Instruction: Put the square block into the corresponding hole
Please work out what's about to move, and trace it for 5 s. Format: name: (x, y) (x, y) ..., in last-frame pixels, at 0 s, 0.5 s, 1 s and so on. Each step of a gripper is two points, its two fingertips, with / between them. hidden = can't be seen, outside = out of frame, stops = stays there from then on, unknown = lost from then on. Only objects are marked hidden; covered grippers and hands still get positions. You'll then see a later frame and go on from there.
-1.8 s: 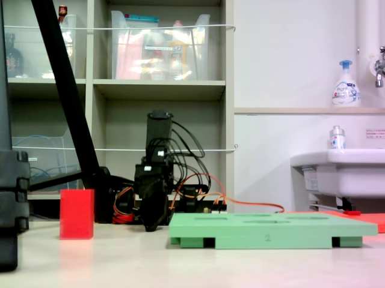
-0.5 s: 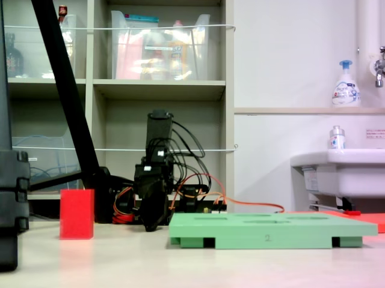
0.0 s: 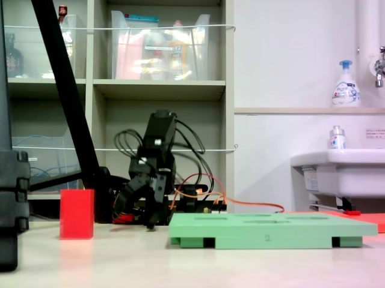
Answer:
red square block: (77, 214) (77, 214) (77, 214) (77, 214) (77, 214) (83, 214) (89, 213) (92, 204) (104, 184) (171, 161) (202, 174)
black robot gripper: (116, 217)/(150, 227) (101, 154)/(150, 170) (77, 164)/(137, 190) (55, 175)/(124, 210) (50, 191)/(114, 217) (56, 211)/(108, 220) (66, 215)/(109, 216) (72, 204)/(112, 207) (86, 182)/(126, 186) (152, 161)/(190, 164) (183, 175)/(221, 176)

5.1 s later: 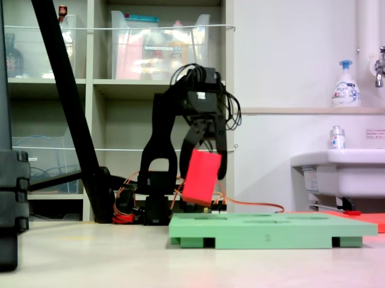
red square block: (202, 178) (207, 187) (207, 188) (209, 193) (214, 198) (215, 204) (213, 212) stops
black robot gripper: (183, 179)/(221, 179) (188, 188)/(226, 189) (188, 190)/(226, 190) (190, 194)/(228, 194) (194, 200)/(232, 200) (196, 207)/(233, 207) (187, 210)/(232, 215) (165, 113)/(220, 123) (126, 45)/(143, 46) (138, 165)/(143, 164) (150, 230)/(154, 230)

